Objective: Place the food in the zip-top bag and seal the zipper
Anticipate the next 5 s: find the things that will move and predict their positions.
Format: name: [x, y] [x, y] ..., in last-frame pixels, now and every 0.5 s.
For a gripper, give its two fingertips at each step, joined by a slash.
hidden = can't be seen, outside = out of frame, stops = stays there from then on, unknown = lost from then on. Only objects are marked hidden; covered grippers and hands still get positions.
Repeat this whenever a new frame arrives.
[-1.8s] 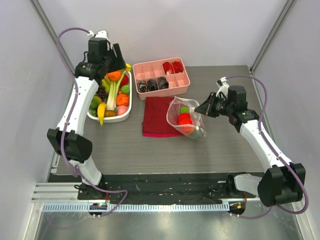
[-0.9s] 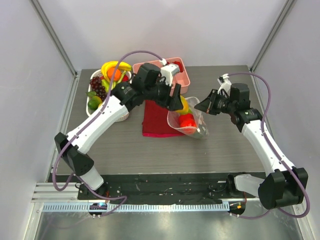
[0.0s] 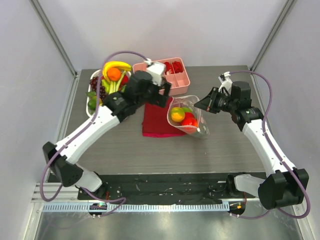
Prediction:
yellow-green mango: [178, 115] [180, 114] [183, 113] [185, 113] [185, 114] stops
orange: [114, 74] [114, 74] [114, 74] [114, 74] [114, 74] [114, 74] [114, 75] [115, 75] [116, 76] [131, 75] [158, 74]
robot's left gripper: [152, 90]/[169, 98] [164, 121]/[172, 122] [175, 110]/[175, 110] [172, 117]/[172, 117] [169, 111]/[171, 112] [112, 80]/[127, 79] [106, 71]/[121, 70] [107, 71]/[121, 71] [109, 73]/[121, 73] [110, 72]/[123, 71] [147, 67]/[159, 72]
robot's right gripper: [195, 105]/[196, 105] [195, 105]/[195, 105] [200, 104]/[200, 105] [202, 112]/[203, 112] [201, 110]/[202, 110] [200, 111]/[200, 111] stops

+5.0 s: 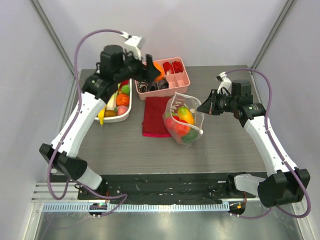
orange: [157, 72] [187, 110] [173, 113] [172, 113] [171, 113] [171, 113] [171, 113] [171, 113] [171, 113] [171, 114] hidden
brown kiwi: [110, 113] hidden hidden [110, 113] [110, 113] [110, 113] [110, 110] [116, 101] [166, 89] [182, 113] [185, 122]
robot's left gripper: [147, 67]/[159, 72] [181, 102]/[191, 112] [168, 89]/[181, 106] [109, 87]/[126, 93] [109, 107]/[119, 111] [109, 106]/[118, 111] [110, 111]/[116, 115] [110, 98]/[116, 101] [165, 85]/[169, 94] [186, 111]/[189, 119] [180, 111]/[186, 128]

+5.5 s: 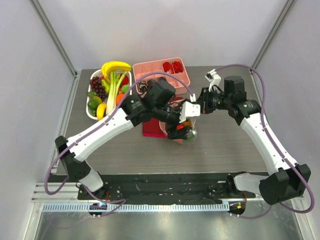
yellow-green mango: [183, 119] [181, 115] [181, 114] hidden hidden hidden hidden [185, 112] [185, 113] hidden hidden
orange: hidden hidden hidden [168, 108] [169, 112] [169, 112] [169, 113] stops
robot's left gripper: [188, 122]/[188, 138] [186, 131]/[186, 139] [185, 127]/[185, 128] [189, 116]/[189, 116] [193, 122]/[193, 122] [194, 123]/[194, 123] [193, 124]/[193, 125] [186, 110]/[187, 122] [201, 112]/[198, 124] [199, 120]/[198, 121] [195, 118]/[193, 123]
robot's right gripper: [189, 108]/[189, 108] [186, 108]/[186, 108] [188, 111]/[195, 107] [202, 122]/[210, 113] [197, 124]/[202, 117] [195, 121]/[197, 117] [195, 118]/[195, 118] [195, 120]/[195, 120] [195, 121]/[195, 121] [196, 123]/[196, 123] [197, 125]/[197, 125]

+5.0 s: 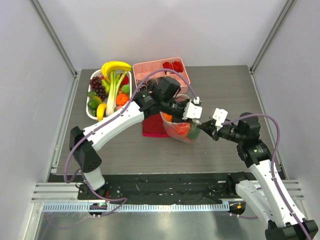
clear zip-top bag: [180, 121] [180, 121] [180, 121] [180, 122] [180, 125] [179, 126] [177, 128] [176, 128] [175, 130] [182, 132] [206, 117]
orange: [170, 115] [170, 116] [170, 117] [169, 116] [168, 117] [166, 119] [164, 122] [162, 123] [162, 122] [167, 126] [193, 110]
brown kiwi: hidden hidden hidden hidden [184, 114] [180, 113] [177, 117] [174, 120] [173, 121] [178, 124] hidden
robot's left gripper: [195, 118]/[193, 123] [199, 118]/[196, 128] [198, 123]/[198, 124] [189, 117]/[189, 119] [170, 110]/[170, 111] [157, 104]/[157, 106] [151, 103]/[151, 105] [156, 104]/[156, 106] [157, 105]/[157, 107] [157, 107]/[157, 110] [151, 89]/[157, 108]
robot's right gripper: [197, 125]/[197, 125] [197, 125]/[197, 125] [197, 126]/[197, 125] [199, 125]/[199, 125] [201, 125]/[201, 125] [203, 127]/[203, 127] [200, 134]/[207, 121] [192, 123]/[199, 107] [179, 128]/[182, 118] [185, 123]/[185, 123] [208, 110]/[208, 110]

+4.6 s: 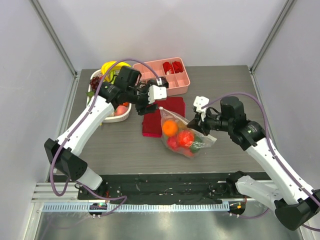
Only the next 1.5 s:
clear zip-top bag: [186, 134] [214, 110] [233, 96] [213, 119]
orange: [170, 127] [202, 103] [224, 88] [203, 116]
robot's left gripper: [155, 100]/[156, 112] [150, 87]/[157, 106] [146, 94]/[154, 110] [137, 101]/[149, 112]
robot's right gripper: [187, 125]/[188, 125] [221, 101]/[221, 101] [235, 89]/[235, 89] [207, 131]/[207, 130]

